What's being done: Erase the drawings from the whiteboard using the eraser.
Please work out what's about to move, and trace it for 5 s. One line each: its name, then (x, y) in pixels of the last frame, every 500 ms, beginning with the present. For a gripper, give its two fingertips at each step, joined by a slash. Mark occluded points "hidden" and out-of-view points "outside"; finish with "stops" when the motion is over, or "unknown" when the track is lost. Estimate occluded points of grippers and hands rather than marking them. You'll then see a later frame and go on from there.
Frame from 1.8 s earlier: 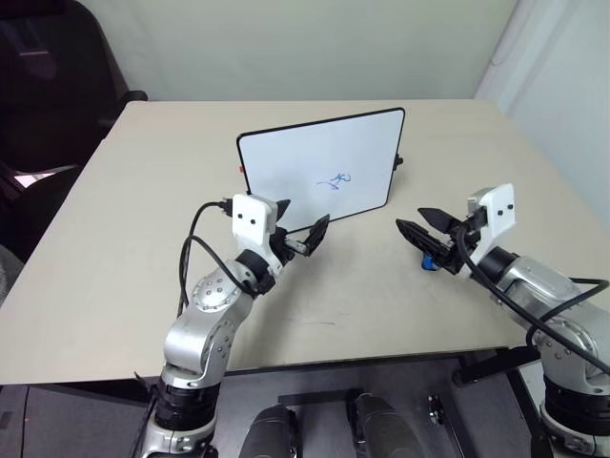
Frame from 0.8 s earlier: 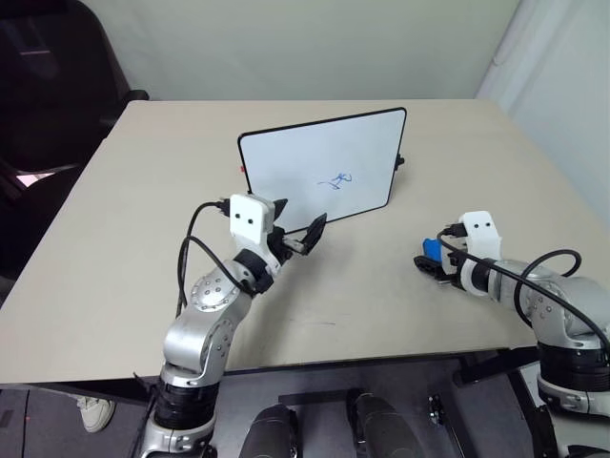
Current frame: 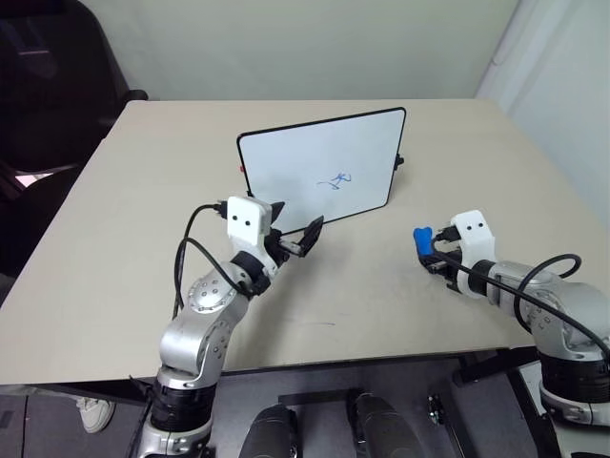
blue eraser: (424, 244) (375, 201) (343, 190) (331, 200) (338, 188) (343, 181) (348, 186) (332, 188) (331, 190) (324, 193) (328, 198)
right gripper: (418, 256)/(430, 250) (372, 219)/(383, 212) (340, 207)/(351, 200) (328, 215)/(340, 209) (335, 204)/(346, 198) (339, 198)/(350, 192) (342, 201)/(354, 196) (326, 203)/(337, 198) (326, 205)/(337, 199) (319, 209)/(331, 203) (324, 213)/(335, 207)

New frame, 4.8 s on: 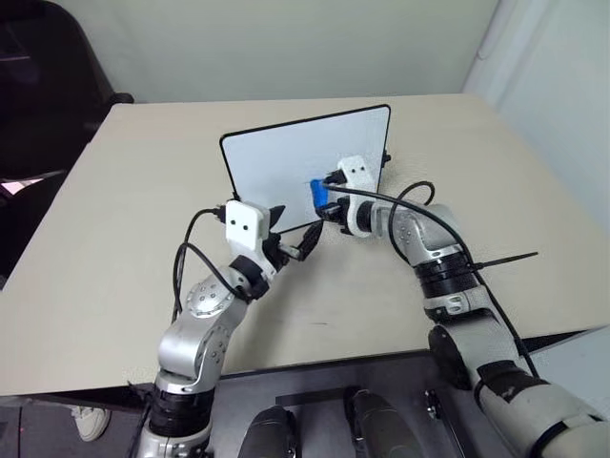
blue eraser: (320, 195) (337, 201) (341, 197) (340, 197) (338, 198) (334, 198) (324, 191) (342, 183) (330, 189) (320, 194) (342, 187)
right gripper: (315, 211)/(327, 205) (333, 216)/(345, 210) (336, 211)/(348, 206) (335, 211)/(347, 205) (334, 213)/(346, 207) (331, 213)/(342, 206) (320, 207)/(332, 201) (337, 198)/(348, 193) (325, 204)/(336, 199) (316, 211)/(327, 205) (338, 203)/(349, 198)

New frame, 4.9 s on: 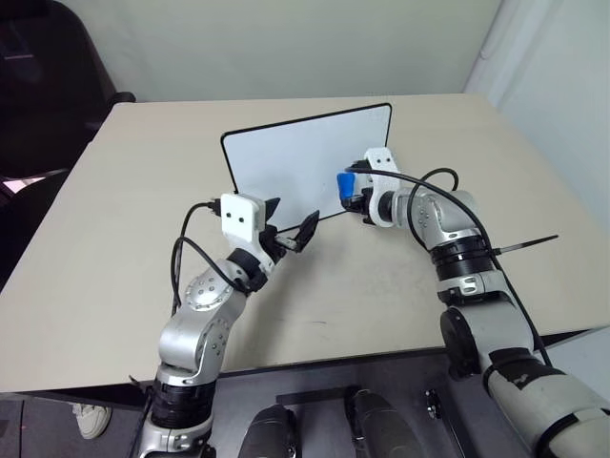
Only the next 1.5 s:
blue eraser: (346, 187) (318, 190) (366, 193) (414, 196)
right gripper: (341, 202)/(353, 198) (315, 206)/(326, 200) (360, 209)/(371, 203) (405, 212)/(415, 206)

